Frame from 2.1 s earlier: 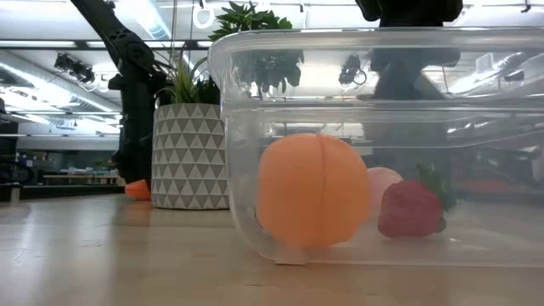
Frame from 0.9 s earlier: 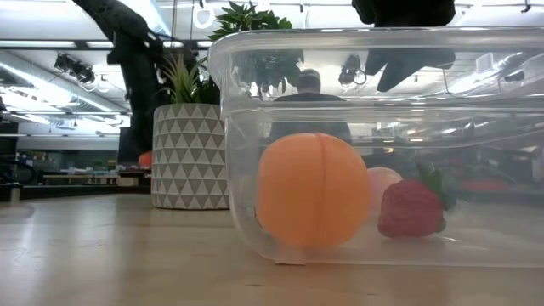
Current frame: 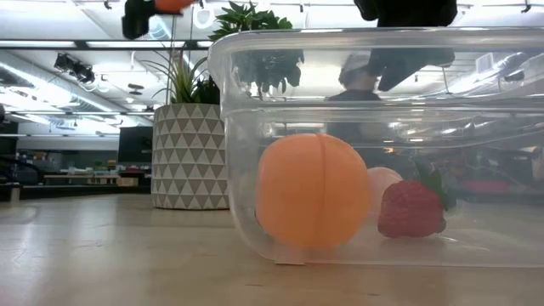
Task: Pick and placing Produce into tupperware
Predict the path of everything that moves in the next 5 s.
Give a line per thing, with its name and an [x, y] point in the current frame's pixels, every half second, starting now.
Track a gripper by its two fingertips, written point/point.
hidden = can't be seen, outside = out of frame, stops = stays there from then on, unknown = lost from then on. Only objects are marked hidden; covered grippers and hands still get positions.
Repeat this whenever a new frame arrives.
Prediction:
toy carrot: [175, 1] hidden [269, 0] [288, 4] [322, 10] [345, 31] [333, 58] [321, 72] [334, 106] [359, 200] [354, 199]
toy orange: [314, 190] [314, 190] [314, 190] [314, 190] [314, 190] [314, 190] [314, 190] [314, 190] [309, 190] [298, 190] [296, 190]
red toy strawberry: [414, 205] [414, 205] [414, 205] [414, 205] [414, 205] [414, 205] [414, 205] [414, 205] [440, 207] [505, 211] [497, 210]
robot's left gripper: [181, 14]/outside outside [287, 9]/outside [305, 26]/outside [327, 19]/outside [354, 65]/[361, 27] [331, 85]/[337, 49] [323, 105]/[327, 71] [325, 102]/[328, 64] [331, 105]/[334, 75] [342, 35]/outside
robot's right gripper: [365, 67]/[376, 83] [413, 96]/[420, 102] [433, 103]/[441, 102] [424, 86]/[434, 89] [422, 84]/[433, 87] [422, 84]/[432, 87] [421, 84]/[432, 87] [420, 84]/[431, 87] [418, 83]/[429, 87] [419, 83]/[430, 87] [409, 75]/[419, 84]

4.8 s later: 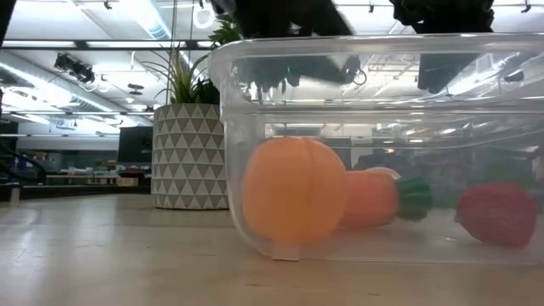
robot's left gripper: [339, 77]/[345, 41] outside outside outside outside [147, 7]/outside [145, 3]/outside [145, 3]/outside [148, 2]/outside stops
robot's right gripper: [418, 82]/[429, 87] [424, 106]/[429, 119] [362, 113]/[373, 124] [310, 56]/[322, 76] [331, 43]/[326, 59] [290, 94]/[295, 106] [274, 111]/[292, 126] [300, 113]/[285, 105] [378, 148]/[355, 139] [432, 126]/[405, 123] [406, 156]/[372, 142]

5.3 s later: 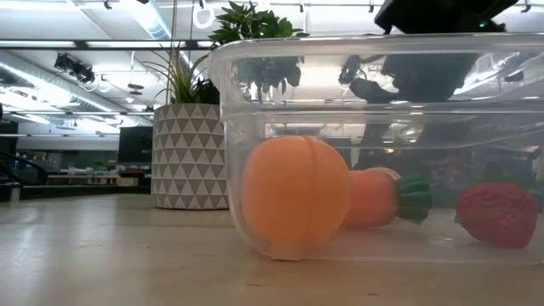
robot's left gripper: [146, 3]/outside [146, 3]/outside [145, 4]/outside [144, 5]/outside [143, 5]/outside [143, 5]/outside [143, 5]/outside [141, 7]/outside [137, 10]/outside stops
robot's right gripper: [391, 166]/[357, 149] [324, 150]/[296, 134] [320, 152]/[289, 139] [322, 166]/[286, 151] [319, 166]/[283, 149] [319, 166]/[283, 150] [321, 167]/[286, 152] [292, 177]/[263, 165] [294, 171]/[267, 171] [284, 166]/[261, 167] [294, 177]/[272, 178]

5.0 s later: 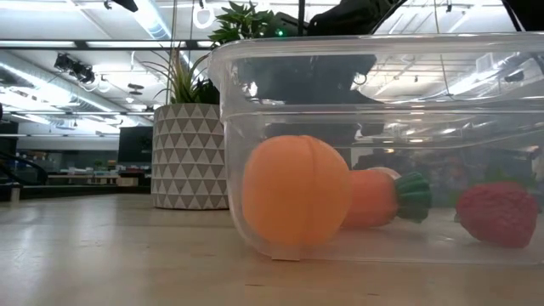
robot's left gripper: [136, 11]/outside [136, 11]/outside [136, 11]/outside [136, 11]/outside [132, 10]/outside [110, 5]/outside [111, 5]/outside [110, 6]/outside stops
robot's right gripper: [294, 177]/[272, 178] [289, 173]/[270, 177] [288, 172]/[270, 176] [304, 175]/[287, 179] [327, 140]/[311, 147] [394, 130]/[377, 144] [389, 135]/[350, 152] [406, 151]/[338, 159] [414, 142]/[336, 151] [418, 174]/[336, 180] [403, 183]/[336, 186]

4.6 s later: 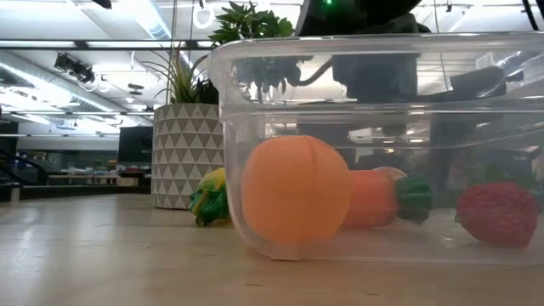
pale pink toy peach: [383, 195] [378, 193] [355, 182] hidden hidden [396, 0] [388, 11] [395, 48] [403, 118] [413, 193] [418, 194]
toy orange: [296, 190] [293, 190] [293, 190] [293, 190] [293, 190] [293, 190] [293, 190] [293, 190] [291, 190] [286, 190] [285, 190]
robot's left gripper: [109, 7]/outside [107, 8]/outside [107, 9]/outside [107, 9]/outside [107, 9]/outside [108, 9]/outside [108, 9]/outside [108, 9]/outside [108, 9]/outside [108, 9]/outside outside
robot's right gripper: [421, 181]/[338, 186] [400, 183]/[338, 185] [371, 174]/[326, 172] [321, 46]/[289, 60] outside outside/[356, 19] outside/[337, 18] [402, 6]/[342, 62] [421, 40]/[351, 91] [400, 11]/[339, 65] [488, 62]/[458, 89]

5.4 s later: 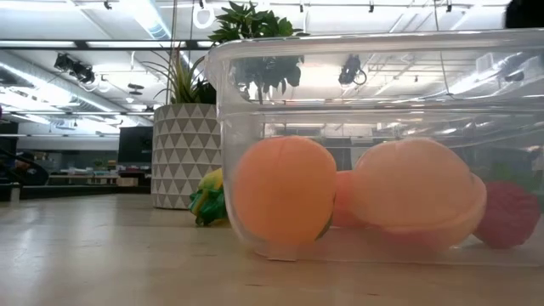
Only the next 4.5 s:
robot's left gripper: outside outside [264, 45]/[227, 40] [281, 90]/[213, 86] [289, 124]/[213, 120] [267, 156]/[189, 142] [267, 167]/[190, 154] [269, 173]/[196, 163] [269, 174]/[203, 162] [268, 178]/[197, 166]

